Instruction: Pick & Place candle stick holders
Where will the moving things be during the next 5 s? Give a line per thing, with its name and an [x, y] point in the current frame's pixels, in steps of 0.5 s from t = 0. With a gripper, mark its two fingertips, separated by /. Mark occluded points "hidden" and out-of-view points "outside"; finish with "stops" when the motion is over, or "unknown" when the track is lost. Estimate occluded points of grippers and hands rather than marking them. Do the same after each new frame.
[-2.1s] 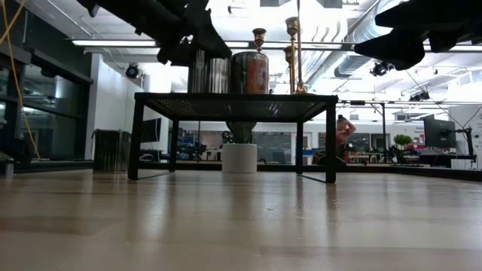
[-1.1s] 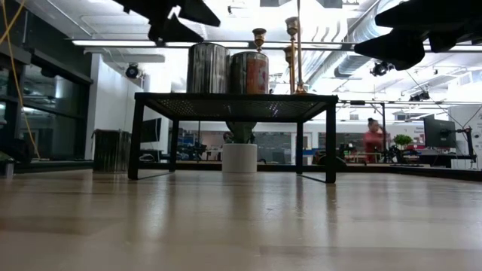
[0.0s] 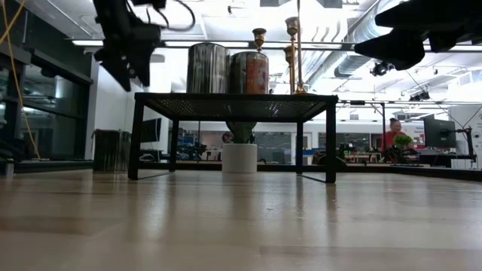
ribbed silver candle holder: [112, 151] [112, 151] [112, 151] [112, 151] [112, 151] [110, 151] [106, 151] [101, 151] [96, 150] [95, 148] [104, 139]
robot's left gripper: [129, 89]/[146, 85] [116, 105]/[131, 109] [112, 119]/[128, 123] [108, 124]/[126, 128] [109, 127]/[127, 131] [107, 133]/[125, 137] [102, 138]/[119, 141] [97, 144]/[114, 145] [87, 150]/[102, 153] [87, 153]/[100, 156] [95, 146]/[108, 147]

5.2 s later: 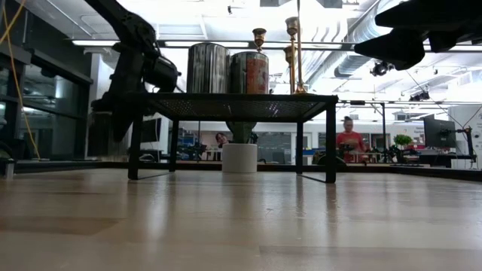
ribbed silver candle holder: [108, 135] [121, 106] [139, 77] [154, 66] [160, 68] [165, 70] [170, 72] stops
robot's left gripper: [101, 138]/[114, 138] [114, 113]/[127, 110] [134, 87]/[145, 80] [151, 78]/[162, 67] [159, 80]/[172, 67] [167, 84]/[181, 73] [167, 87]/[181, 77] [170, 88]/[184, 77] [172, 88]/[185, 76] [174, 87]/[185, 75] [175, 80]/[186, 66]

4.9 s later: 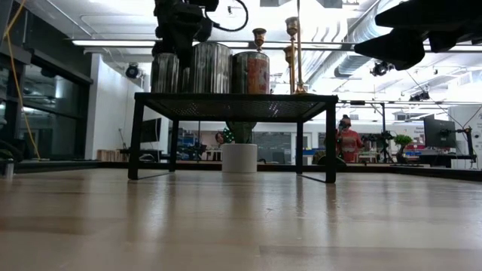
ribbed silver candle holder: [171, 75] [171, 75] [171, 75] [171, 75] [172, 75] [175, 76] [179, 76] stops
robot's left gripper: [174, 81]/[185, 68] [183, 76]/[193, 62] [185, 43]/[194, 27] [148, 41]/[156, 27] [136, 63]/[139, 57] [152, 78]/[152, 78] [152, 85]/[152, 85] [162, 85]/[162, 85] [155, 52]/[155, 52] [136, 52]/[136, 52] [123, 62]/[123, 62]

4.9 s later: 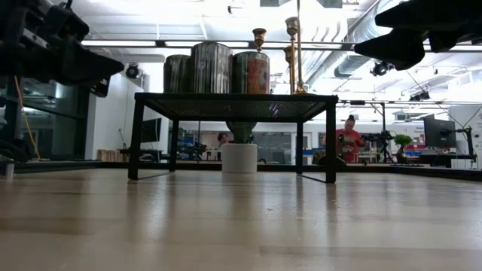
robot's right gripper: [374, 24]/[354, 49] [374, 24]/[354, 49] [374, 24]/[354, 49] [374, 24]/[354, 49] [374, 23]/[354, 49] [379, 9]/[359, 40] [368, 64]/[363, 77] [372, 71]/[367, 86] [369, 64]/[369, 80] [367, 65]/[369, 81] [376, 61]/[366, 79]

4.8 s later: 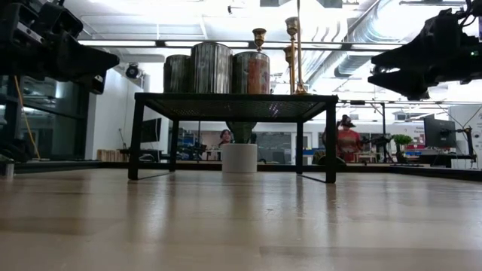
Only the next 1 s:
robot's right gripper: [369, 65]/[367, 81] [383, 62]/[366, 76] [383, 61]/[366, 75]

